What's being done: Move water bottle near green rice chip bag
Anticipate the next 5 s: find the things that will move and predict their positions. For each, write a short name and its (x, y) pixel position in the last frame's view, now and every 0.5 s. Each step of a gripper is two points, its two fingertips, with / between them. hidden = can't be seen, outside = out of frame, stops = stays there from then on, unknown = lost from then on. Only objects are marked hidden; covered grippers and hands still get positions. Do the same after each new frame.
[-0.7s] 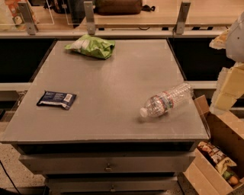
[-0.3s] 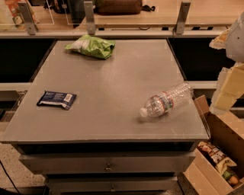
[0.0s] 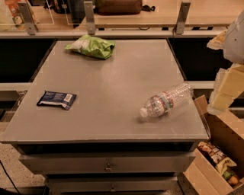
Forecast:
robot gripper with yellow fingers: (213, 113)/(208, 46) (207, 114)/(200, 51) (200, 115)/(191, 56) (196, 116)/(185, 61) (196, 120)/(185, 65) (195, 121)/(183, 67) (194, 123)/(182, 69) (188, 123)/(176, 73) (181, 121)/(169, 77) (174, 113)/(169, 87) (173, 111)/(169, 88)

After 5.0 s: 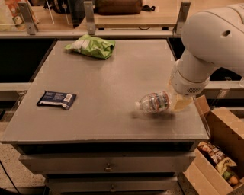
clear plastic water bottle: (166, 101) (166, 100) (167, 93) (165, 76) (163, 62) (158, 51) (149, 44) (145, 43) (135, 43) (123, 44) (116, 47)
robot gripper with yellow fingers: (173, 111)/(169, 88) (173, 110)/(170, 87) (174, 102)/(170, 80) (171, 85)/(168, 65) (168, 71)/(166, 52) (163, 60)/(161, 42) (154, 53)/(152, 35) (150, 52)/(148, 35) (139, 52)/(137, 34) (127, 54)/(124, 35) (120, 57)/(117, 38)

